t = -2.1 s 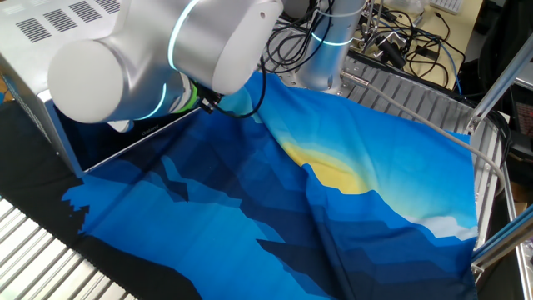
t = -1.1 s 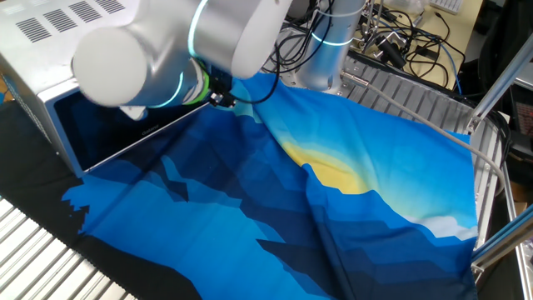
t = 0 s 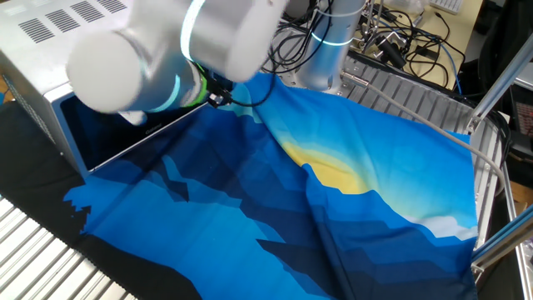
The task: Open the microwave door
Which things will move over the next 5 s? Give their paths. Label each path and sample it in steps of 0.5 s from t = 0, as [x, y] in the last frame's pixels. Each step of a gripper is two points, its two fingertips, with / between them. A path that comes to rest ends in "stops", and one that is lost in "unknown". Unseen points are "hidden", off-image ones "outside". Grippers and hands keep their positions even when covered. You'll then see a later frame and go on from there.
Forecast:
robot gripper: [225, 105]/[232, 99] [229, 107]/[237, 101] [228, 108]/[235, 102] [233, 107]/[240, 102] [237, 111]/[244, 105] [234, 115]/[242, 109] [231, 118]/[238, 111] [226, 116]/[234, 109] [222, 116]/[229, 109] [224, 112]/[232, 105] [227, 108]/[234, 101]

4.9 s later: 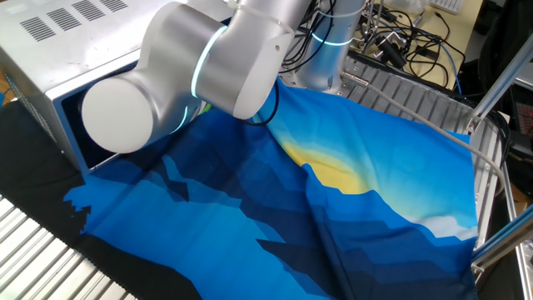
robot gripper: [227, 108]/[235, 102] [225, 107]/[232, 100] [226, 106]/[234, 99] [227, 107]/[234, 100] [229, 106]/[237, 99] [235, 110]/[242, 103] [239, 114]/[246, 107] [243, 117]/[249, 110] [246, 118]/[251, 111] [248, 110]/[253, 104] [249, 99]/[254, 93]

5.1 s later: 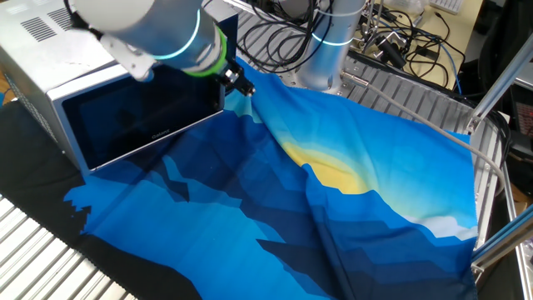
microwave door with dark window: [142, 106] [142, 106] [142, 106] [142, 106] [142, 106] [142, 106] [144, 108] [145, 110] [149, 113] [153, 117] [153, 118]
robot gripper: [249, 96]/[254, 90] [246, 85]/[252, 80] [244, 79]/[250, 73] [241, 71]/[247, 65] [238, 68]/[244, 61] [237, 67]/[243, 61] [236, 70]/[243, 64] [236, 79]/[242, 73] [231, 92]/[238, 87] [237, 99]/[244, 94] [243, 93]/[250, 88]

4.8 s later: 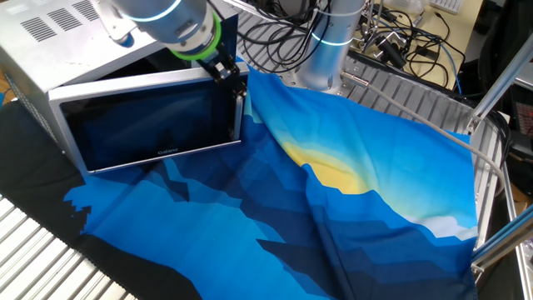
robot gripper: [240, 97]/[247, 92] [249, 87]/[256, 82] [251, 81]/[258, 76] [251, 78]/[257, 73] [251, 77]/[258, 73] [251, 79]/[258, 74] [250, 81]/[258, 75] [251, 81]/[258, 74] [253, 79]/[260, 73] [255, 77]/[261, 73] [257, 81]/[264, 75]

